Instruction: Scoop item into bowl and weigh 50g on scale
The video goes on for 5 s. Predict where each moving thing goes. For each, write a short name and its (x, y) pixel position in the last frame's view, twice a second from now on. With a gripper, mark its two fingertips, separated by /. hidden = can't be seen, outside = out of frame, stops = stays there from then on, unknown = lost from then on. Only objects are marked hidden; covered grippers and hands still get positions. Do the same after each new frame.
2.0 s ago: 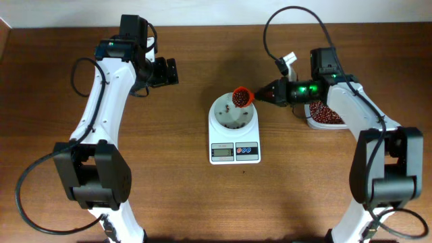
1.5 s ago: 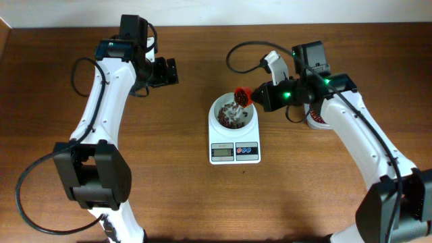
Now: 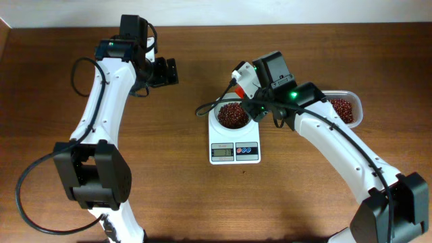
red measuring scoop: (246, 94) (261, 97) (334, 100) (351, 106) (347, 107) (339, 101) (331, 94) (315, 91) (289, 91) (262, 92) (251, 93)
robot's right gripper: (247, 96)/(248, 96) (249, 95)/(249, 95) (348, 90)/(348, 90) (335, 102)/(335, 102) (356, 106)/(356, 107) (361, 104)/(361, 104) (376, 100)/(376, 100) (292, 87)/(292, 87) (263, 92)/(263, 92) (249, 89)/(250, 89) (249, 89)/(249, 89)

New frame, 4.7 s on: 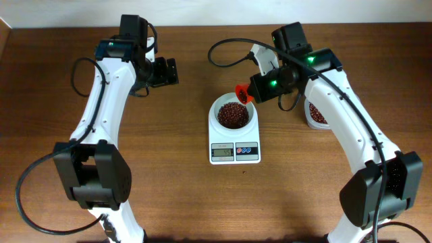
red measuring scoop: (251, 92) (251, 93) (251, 93) (249, 96) (247, 98) (246, 97) (244, 97) (258, 94) (317, 91) (341, 105) (344, 103)
robot's right gripper: (249, 89)/(249, 89) (249, 90)/(249, 90) (249, 90)/(249, 90) (249, 90)/(249, 90) (247, 95)/(247, 95) (246, 94)/(246, 94) (243, 96)/(243, 96) (248, 91)/(248, 91) (336, 94)/(336, 94) (329, 104)/(345, 106) (344, 77)/(378, 77)

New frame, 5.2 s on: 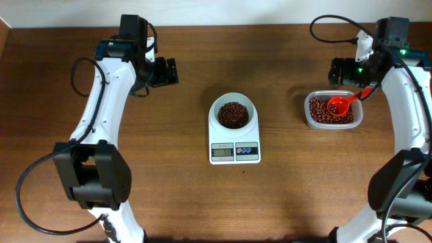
robot's left gripper: (145, 85)/(176, 78) (145, 85)/(176, 78) (118, 71)/(155, 63) (114, 97)/(150, 89) (126, 138)/(158, 133) (125, 154)/(157, 149) (121, 150)/(154, 146) stops
robot's right gripper: (330, 74)/(363, 74) (329, 74)/(362, 74) (329, 74)/(362, 74) (329, 74)/(362, 74) (329, 74)/(362, 74) (329, 74)/(362, 74) (329, 74)/(362, 74) (331, 71)/(365, 71) (321, 66)/(363, 57) (296, 132)/(330, 121) (304, 148)/(341, 140)

